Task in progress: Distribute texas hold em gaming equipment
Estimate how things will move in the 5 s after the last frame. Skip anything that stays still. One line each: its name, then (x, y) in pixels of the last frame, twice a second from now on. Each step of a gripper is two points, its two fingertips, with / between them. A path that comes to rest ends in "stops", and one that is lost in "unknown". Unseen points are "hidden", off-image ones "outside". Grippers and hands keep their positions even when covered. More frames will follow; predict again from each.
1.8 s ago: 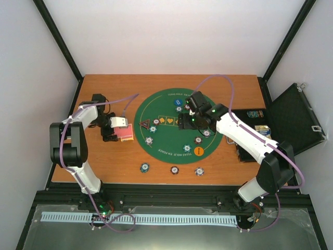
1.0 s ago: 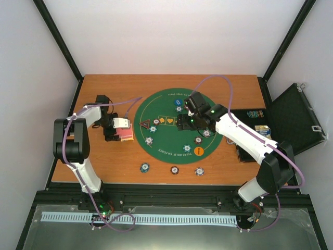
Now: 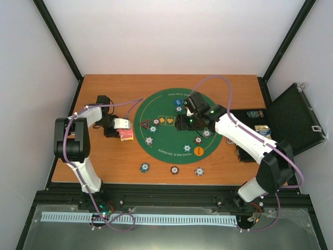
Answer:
robot's left gripper: (119, 128)/(119, 137) (118, 128)/(118, 137) (117, 127)/(118, 137) (121, 126)/(121, 137) (123, 128)/(124, 140) (124, 122)/(125, 142) (125, 126)/(127, 145) (126, 125)/(128, 140) (125, 127)/(127, 141) (125, 130)/(126, 144) (124, 132)/(125, 145)
robot's right gripper: (175, 125)/(189, 125) (172, 127)/(185, 127) (162, 128)/(173, 129) (138, 131)/(146, 134) (129, 129)/(135, 133) (127, 132)/(128, 132) (127, 133)/(128, 134) (126, 133)/(127, 134) (126, 134)/(127, 135) (125, 135)/(131, 138) (124, 135)/(130, 139)

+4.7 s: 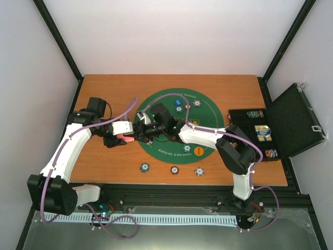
red-backed playing card: (126, 134) (128, 136) (134, 132) (145, 123) (148, 115) (146, 113) stops
robot's right gripper: (124, 134)/(130, 138) (126, 135)/(132, 138) (131, 135)/(135, 136) (142, 125)/(142, 125) (149, 108)/(149, 108) (145, 110)/(151, 113) (154, 105)/(164, 108) (142, 130)/(151, 133) (130, 132)/(137, 135) (121, 135)/(128, 139) (123, 134)/(128, 137)

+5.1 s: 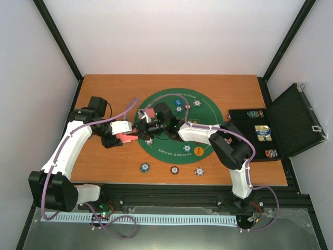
red-backed playing card: (129, 135) (134, 132) (158, 108) (174, 93) (176, 96) stops
red-backed playing card: hidden (123, 137) (123, 138) (123, 138) (123, 139) (123, 139) (123, 139) (123, 139) (123, 139) (126, 137) (131, 135)
robot's right gripper: (127, 134)/(131, 136) (135, 130)/(136, 131) (161, 107)/(162, 108) (175, 91)/(175, 91) (178, 92)/(185, 97) (170, 99)/(179, 104) (141, 133)/(148, 137) (125, 135)/(132, 140) (117, 136)/(123, 141) (121, 136)/(125, 140) (128, 136)/(130, 137)

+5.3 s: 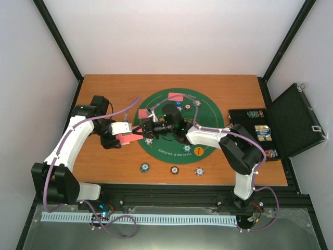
red-backed playing card: (133, 134) (168, 134) (180, 136) (181, 136) (182, 136) (182, 136) hidden hidden hidden hidden hidden
robot's right gripper: (133, 132)/(134, 132) (169, 131)/(169, 131) (182, 136)/(182, 136) (182, 129)/(189, 131) (166, 126)/(175, 128) (133, 136)/(140, 139) (124, 137)/(131, 141) (118, 137)/(124, 141) (118, 137)/(123, 142) (124, 137)/(127, 140) (129, 138)/(130, 139)

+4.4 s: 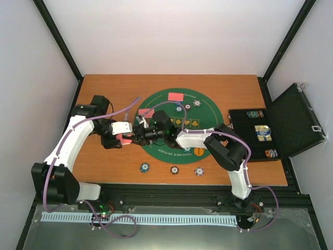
red-backed playing card: (124, 138) (125, 137) (130, 135) (141, 120) (146, 112) (144, 113) stops
robot's right gripper: (123, 137)/(127, 140) (128, 138)/(130, 139) (132, 137)/(133, 137) (152, 123)/(152, 123) (151, 113)/(151, 114) (148, 111)/(151, 113) (154, 109)/(161, 113) (141, 134)/(148, 138) (127, 137)/(133, 141) (119, 137)/(124, 141) (116, 138)/(121, 142)

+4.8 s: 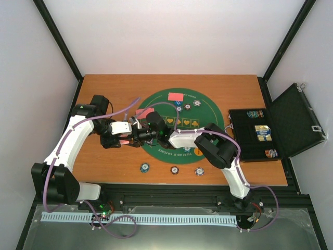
red-backed playing card: (122, 138) (124, 138) (125, 141) (126, 150) (126, 157) stops
red-backed playing card: hidden hidden hidden hidden (122, 138) (122, 138) (122, 138) (125, 137) (128, 135) (143, 121) (166, 95)
robot's right gripper: (116, 138)/(121, 143) (123, 137)/(127, 141) (130, 137)/(131, 138) (134, 134)/(137, 136) (134, 134)/(140, 139) (122, 137)/(128, 143) (115, 137)/(120, 142) (125, 136)/(128, 139) (131, 135)/(131, 136) (139, 131)/(139, 131) (172, 95)/(172, 95)

